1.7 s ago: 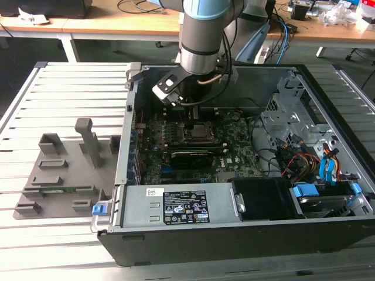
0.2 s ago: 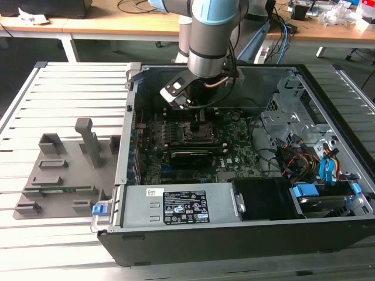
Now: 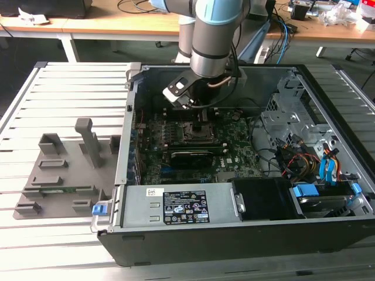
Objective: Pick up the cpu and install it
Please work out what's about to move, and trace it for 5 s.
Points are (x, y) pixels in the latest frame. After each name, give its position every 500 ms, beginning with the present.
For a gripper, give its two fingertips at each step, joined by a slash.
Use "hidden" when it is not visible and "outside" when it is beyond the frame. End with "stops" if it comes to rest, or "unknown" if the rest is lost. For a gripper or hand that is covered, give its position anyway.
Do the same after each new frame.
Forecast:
gripper: (197, 131)/(197, 131) (201, 129)/(201, 129) (203, 124)/(203, 124) (204, 119)/(204, 119) (204, 118)/(204, 118) (204, 116)/(204, 116) (205, 111)/(205, 111) stops

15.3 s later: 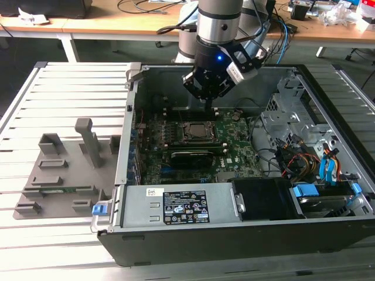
metal CPU socket lever: (181, 117) (181, 117) (181, 117) (181, 117) (181, 117) (181, 117) (181, 116) (182, 116) (182, 115) (185, 115) (192, 117)
gripper: (208, 110)/(208, 110) (203, 110)/(202, 110) (198, 110)/(198, 110) (194, 111)/(194, 111) (189, 110)/(189, 110) (179, 109)/(179, 109) (172, 109)/(172, 109) (172, 108)/(172, 108) (174, 108)/(174, 108) (178, 108)/(178, 108) (184, 107)/(184, 107)

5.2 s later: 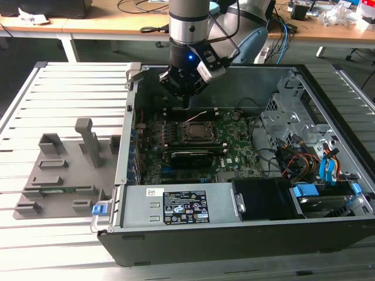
gripper: (185, 107)/(185, 107) (189, 107)/(189, 107) (193, 107)/(193, 107) (197, 107)/(197, 107) (196, 111)/(196, 111) (194, 113)/(194, 113) (194, 114)/(194, 114) (194, 115)/(194, 115) (194, 116)/(193, 116) stops

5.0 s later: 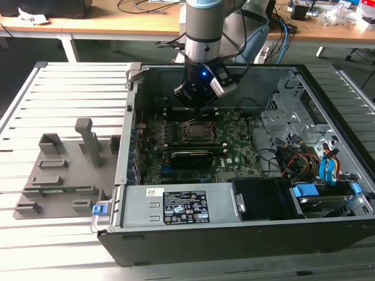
gripper: (196, 118)/(196, 118) (199, 118)/(199, 118) (202, 119)/(202, 119) (203, 120)/(203, 120) (203, 122)/(203, 122) (203, 122)/(203, 122) (203, 122)/(203, 122) (203, 122)/(203, 122) (204, 122)/(204, 122) (206, 128)/(205, 128) (208, 118)/(207, 118)

